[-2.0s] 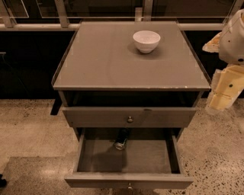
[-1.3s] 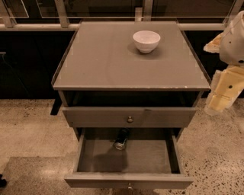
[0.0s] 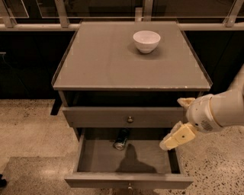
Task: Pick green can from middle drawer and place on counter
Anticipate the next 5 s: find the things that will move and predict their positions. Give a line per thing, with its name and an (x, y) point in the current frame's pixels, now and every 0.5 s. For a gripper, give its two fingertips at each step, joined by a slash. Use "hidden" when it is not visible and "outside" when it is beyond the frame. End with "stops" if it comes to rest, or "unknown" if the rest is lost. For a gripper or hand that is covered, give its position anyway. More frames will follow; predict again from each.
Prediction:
robot gripper: (161, 147)/(178, 100) (157, 157)/(185, 112) (151, 178)/(186, 145) (150, 180)/(186, 153) (148, 183)/(186, 160) (141, 188)/(178, 170) (140, 190)/(178, 174) (130, 192)/(168, 177) (115, 188)/(149, 171) (104, 180)/(137, 161) (99, 176)/(131, 156)

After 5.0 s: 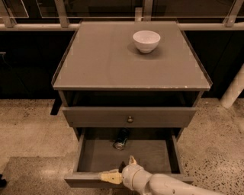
robot gripper: (99, 176)/(131, 156) (101, 172)/(133, 155) (101, 164)/(132, 148) (101, 158)/(131, 143) (99, 156)/(130, 142) (98, 154)/(128, 140) (98, 152)/(128, 137) (100, 151)/(130, 137) (103, 150)/(132, 137) (105, 147)/(131, 137) (111, 143)/(129, 137)

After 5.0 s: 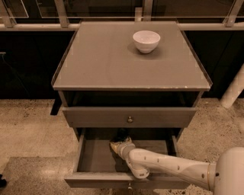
green can: (122, 139) (121, 138) (121, 138) (121, 138) (122, 139) (126, 143) (129, 144) (135, 144) (135, 144) (137, 142) (140, 135)
robot gripper: (111, 143)/(129, 137) (112, 142)/(128, 137) (113, 142)/(128, 137) (112, 142)/(128, 137) (116, 147)/(130, 139) (120, 151)/(134, 142) (124, 154)/(138, 143) (130, 155)/(143, 143) (130, 155)/(143, 142) (131, 155)/(146, 140) (134, 150)/(149, 131)

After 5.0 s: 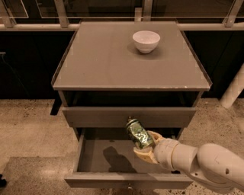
green can: (140, 135) (143, 121) (144, 116) (146, 110) (154, 96) (157, 79) (159, 65) (154, 60) (145, 58) (146, 59) (144, 61)
robot gripper: (134, 150)/(149, 131) (137, 136)/(151, 116) (138, 131)/(152, 111) (141, 126)/(156, 105) (148, 113)/(164, 92) (152, 96)/(169, 75) (154, 81)/(172, 62) (150, 74)/(166, 56) (142, 71)/(156, 56) (142, 72)/(157, 56) (141, 74)/(156, 58)

